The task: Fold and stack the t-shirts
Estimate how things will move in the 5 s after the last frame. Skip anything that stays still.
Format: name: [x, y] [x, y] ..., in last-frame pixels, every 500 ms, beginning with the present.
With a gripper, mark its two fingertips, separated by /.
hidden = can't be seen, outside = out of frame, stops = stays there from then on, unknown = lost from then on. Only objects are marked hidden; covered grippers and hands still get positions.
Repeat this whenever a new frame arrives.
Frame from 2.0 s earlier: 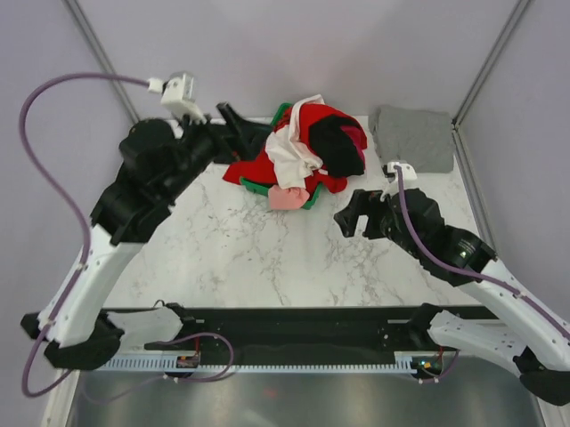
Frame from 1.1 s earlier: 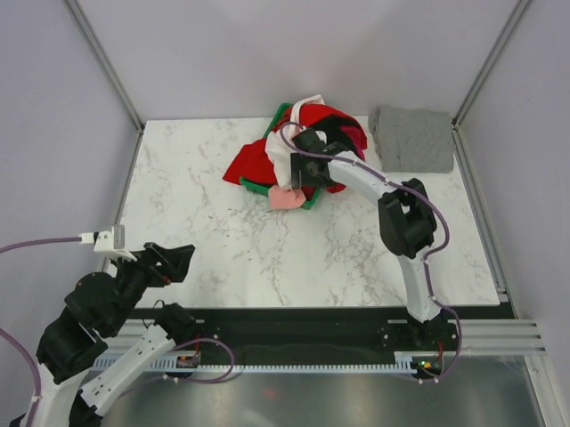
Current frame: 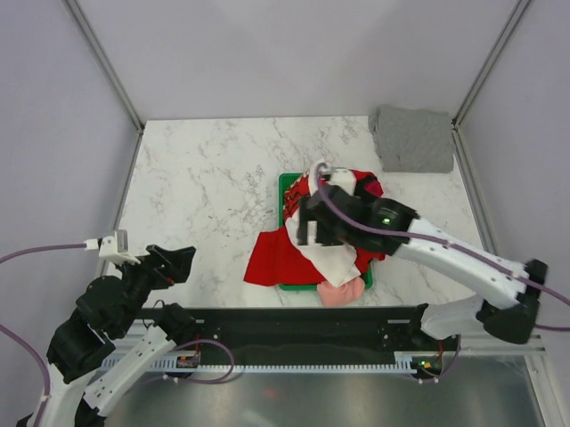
white t-shirt with red print: [322, 230] [319, 230] [401, 235] [424, 244] [425, 241] [447, 236] [441, 245] [439, 242] [439, 240] [432, 214] [349, 78]
green plastic bin: [325, 231] [325, 231] [402, 241] [417, 249] [420, 250] [447, 254] stops
red t-shirt: [312, 231] [317, 228] [395, 239] [419, 249] [421, 249] [438, 253] stops
black t-shirt: [367, 201] [374, 206] [456, 224] [480, 255] [479, 247] [504, 238] [504, 238] [504, 238] [504, 238] hidden [504, 238]
pink t-shirt: [341, 291] [341, 291] [420, 304] [420, 312] [426, 312] [479, 310] hidden [479, 310] stops
robot's right gripper: [300, 234]/[332, 233] [275, 252]/[286, 249] [359, 262]/[364, 263] [374, 247]/[403, 260] [303, 260]/[334, 261] [367, 265]/[395, 278] [367, 183]/[398, 193] [421, 173]/[450, 181] [426, 182]/[437, 185] [425, 137]/[425, 137] [441, 63]/[441, 63]

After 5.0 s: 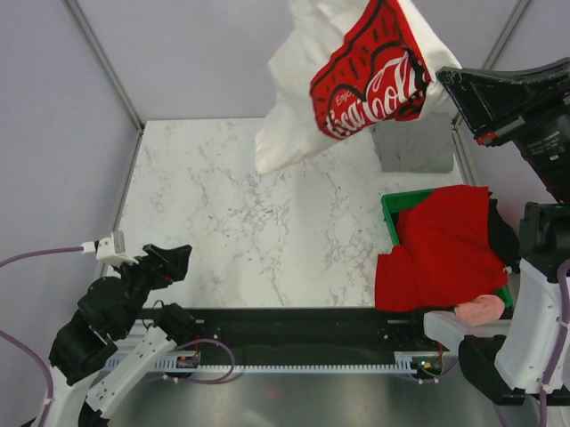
white t-shirt with red print: [349, 78] [265, 268] [265, 266] [265, 257] [272, 225] [274, 212] [274, 212] [276, 212] [278, 160] [293, 151] [294, 144]
robot's left gripper: [164, 251]/[189, 245] [164, 248]/[184, 241] [204, 267]/[226, 262] [199, 273]/[221, 267] [199, 273]/[226, 265] [217, 285]/[241, 276] [228, 287]/[247, 279] [251, 270]/[251, 270] [296, 110]/[296, 110] [308, 71]/[308, 71] [286, 60]/[286, 60]
robot's right gripper: [441, 63]/[441, 63] [343, 178]/[370, 188] [294, 238]/[320, 236] [246, 266]/[271, 261] [254, 197]/[279, 194] [271, 159]/[301, 151] [317, 216]/[347, 211] [326, 239]/[355, 236] [311, 261]/[338, 256] [263, 228]/[293, 222] [273, 174]/[291, 173]

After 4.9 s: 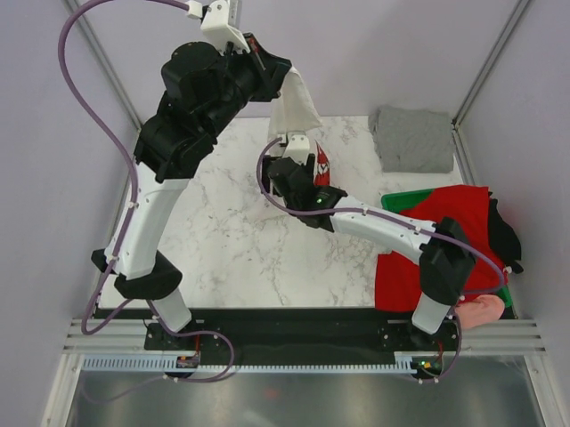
white t-shirt with red print: [293, 142] [300, 151] [320, 184] [310, 214] [301, 233] [296, 231] [296, 231] [296, 231] [297, 233] [280, 202] [276, 202]
robot's left gripper: [288, 61]/[288, 61] [257, 52]/[257, 52] [223, 91]/[223, 91] [217, 182]/[217, 182] [207, 201]/[207, 201] [204, 215]/[204, 215] [204, 220]/[204, 220] [205, 220]/[205, 220] [206, 218]/[206, 218] [156, 132]/[156, 132] [27, 138]/[27, 138]
robot's right gripper: [267, 175]/[294, 173] [313, 166]/[313, 166] [307, 153]/[307, 153] [316, 189]/[341, 185] [290, 247]/[305, 241] [291, 261]/[303, 254] [294, 255]/[302, 251] [299, 257]/[305, 254] [306, 250]/[306, 250] [331, 142]/[331, 142] [552, 127]/[552, 127]

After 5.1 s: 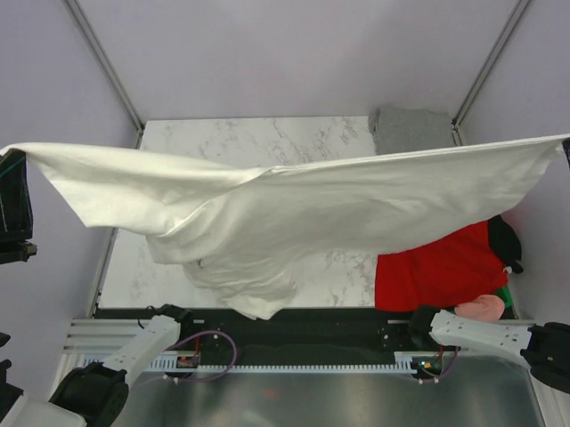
white t-shirt with red print: [276, 206] [274, 227] [274, 238] [281, 244] stops
robot's left gripper: [12, 145]/[12, 145] [43, 71]/[43, 71] [192, 121]/[206, 117] [206, 168]/[221, 163] [222, 176]/[230, 173] [228, 172]/[233, 170] [232, 171]/[232, 171] [229, 164]/[232, 162] [226, 176]/[234, 172] stops
robot's right gripper: [567, 133]/[567, 133] [451, 99]/[451, 99] [351, 139]/[363, 138] [341, 171]/[368, 170] [318, 204]/[343, 202] [315, 209]/[340, 206] [318, 214]/[343, 211] [319, 212]/[344, 209] [321, 214]/[345, 212] stops

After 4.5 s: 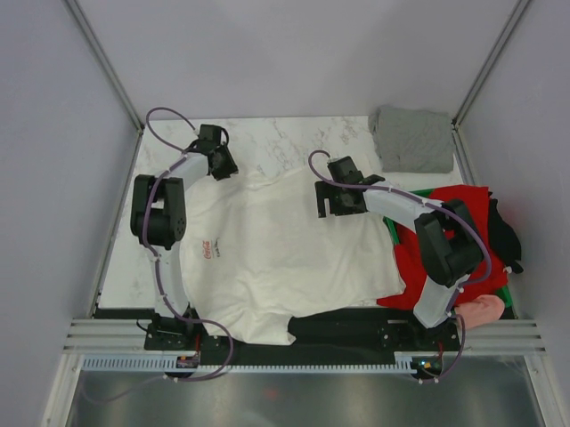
white t-shirt with red print: [281, 244] [281, 244] [281, 243] [281, 240] [281, 240] [279, 235] [276, 220] [274, 208] [272, 197] stops
robot's left gripper: [230, 175]/[237, 171] [230, 176]/[236, 173] [234, 172]/[234, 171] [245, 114]/[253, 110] [223, 180]/[238, 173] [213, 213]/[221, 209] [217, 158]/[224, 153] [196, 141]/[214, 129] [199, 252]/[217, 239] [220, 301]/[240, 291] [219, 298]/[228, 291]
robot's right gripper: [321, 215]/[346, 212] [322, 217]/[346, 214] [322, 219]/[347, 216] [322, 218]/[346, 216] [324, 217]/[349, 214] [320, 201]/[345, 200] [308, 167]/[331, 167] [307, 160]/[332, 160] [342, 226]/[370, 229] [358, 245]/[386, 254] [349, 244]/[377, 251]

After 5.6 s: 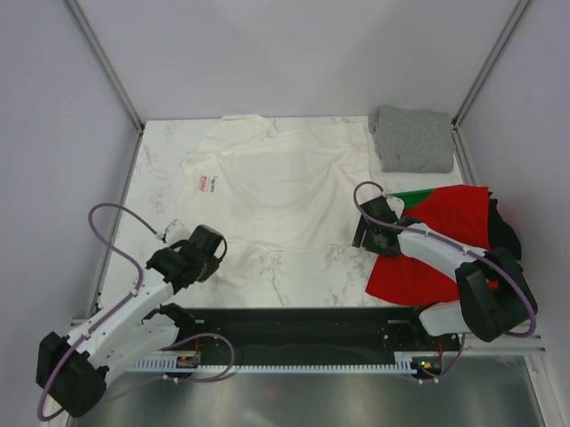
white t-shirt with red print: [273, 193] [273, 193] [274, 193] [275, 193] [276, 194] [277, 188] [279, 174] [277, 170] stops
green plastic bin: [447, 254] [453, 251] [455, 250] [455, 250] [455, 250] [455, 250] [455, 250] [455, 250] [458, 253] [460, 256] [462, 257]
red t-shirt: [440, 251] [445, 248] [446, 246] [446, 246] [446, 246] [446, 246] [446, 246] [446, 246] [450, 252] [453, 257] [455, 258]
black t-shirt: [504, 238] [510, 237] [511, 238] [511, 238] [511, 238] [511, 238] [511, 238] [511, 238] [513, 240] [516, 243] [518, 245]
pink t-shirt: hidden hidden hidden hidden [481, 309] [481, 309] [481, 309] [481, 309] [487, 313] [492, 317] [492, 318]
robot's left gripper: [213, 264]/[213, 264] [209, 263]/[209, 263] [210, 262]/[210, 262] [211, 263]/[211, 263] [211, 260]/[211, 260] [209, 239]/[209, 239] [205, 167]/[205, 167] [198, 160]/[211, 156] [181, 206]/[196, 197] [190, 226]/[201, 216] [192, 224]/[200, 214]
robot's right gripper: [358, 245]/[380, 252] [369, 226]/[388, 236] [366, 237]/[384, 246] [372, 242]/[377, 244] [378, 246]/[378, 246] [378, 239]/[378, 239] [366, 187]/[366, 187] [359, 169]/[375, 175] [370, 183]/[393, 194] [364, 188]/[380, 195] [371, 194]/[388, 201]

